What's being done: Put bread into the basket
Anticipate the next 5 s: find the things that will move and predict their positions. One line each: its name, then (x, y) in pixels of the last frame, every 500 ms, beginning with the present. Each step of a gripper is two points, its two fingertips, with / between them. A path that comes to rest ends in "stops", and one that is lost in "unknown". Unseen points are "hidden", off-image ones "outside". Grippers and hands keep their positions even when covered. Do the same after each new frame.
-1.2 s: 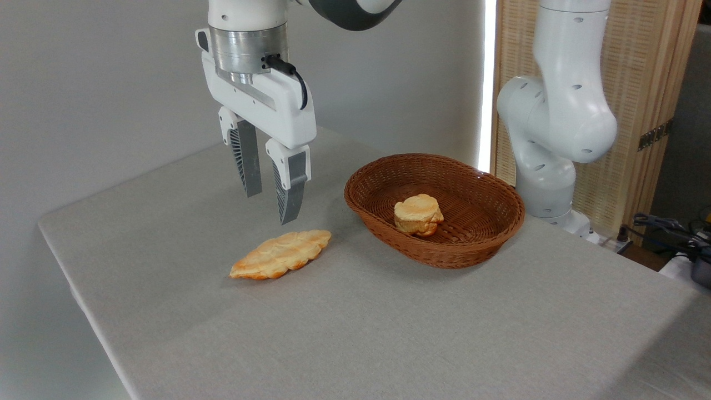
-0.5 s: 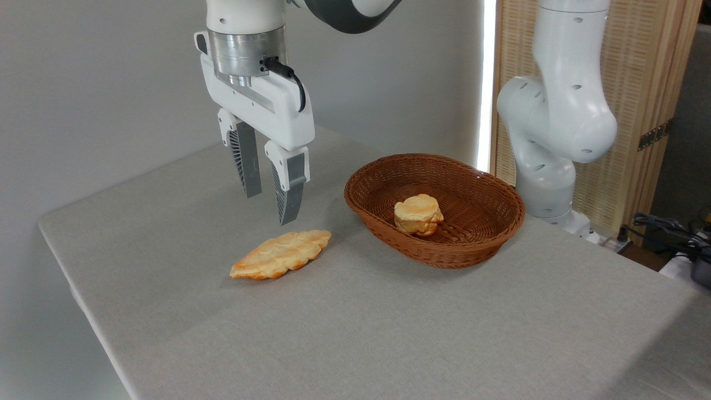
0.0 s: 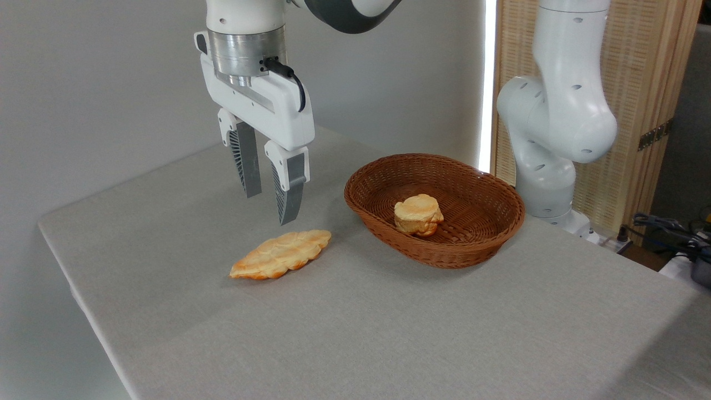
long golden bread: (281, 254) (281, 254) (281, 254) (281, 254) (281, 254) (281, 254) (281, 254) (281, 254) (277, 253) (278, 242) (297, 192)
robot gripper: (254, 196)/(288, 223) (257, 195)/(290, 222) (260, 194)/(293, 221) (262, 193)/(295, 220) (266, 200)/(294, 227) (270, 218)/(294, 245) (273, 234)/(294, 259) (273, 243)/(293, 267) (270, 243)/(286, 262) (271, 234)/(285, 249) (289, 184)/(306, 200)

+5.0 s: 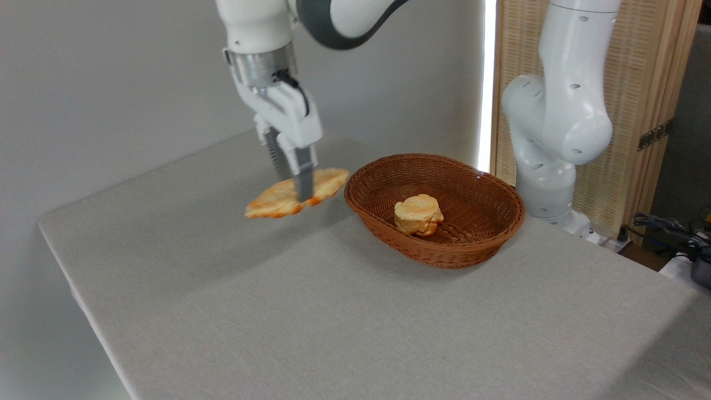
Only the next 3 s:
long golden bread: (297, 192) (367, 179) (379, 178) (382, 185) (384, 197) stops
robot gripper: (289, 184)/(306, 200) (357, 171)/(374, 186) (370, 175)/(390, 188) (368, 173)/(392, 189) (342, 171)/(371, 192) (289, 179)/(322, 203) (271, 192)/(305, 218)

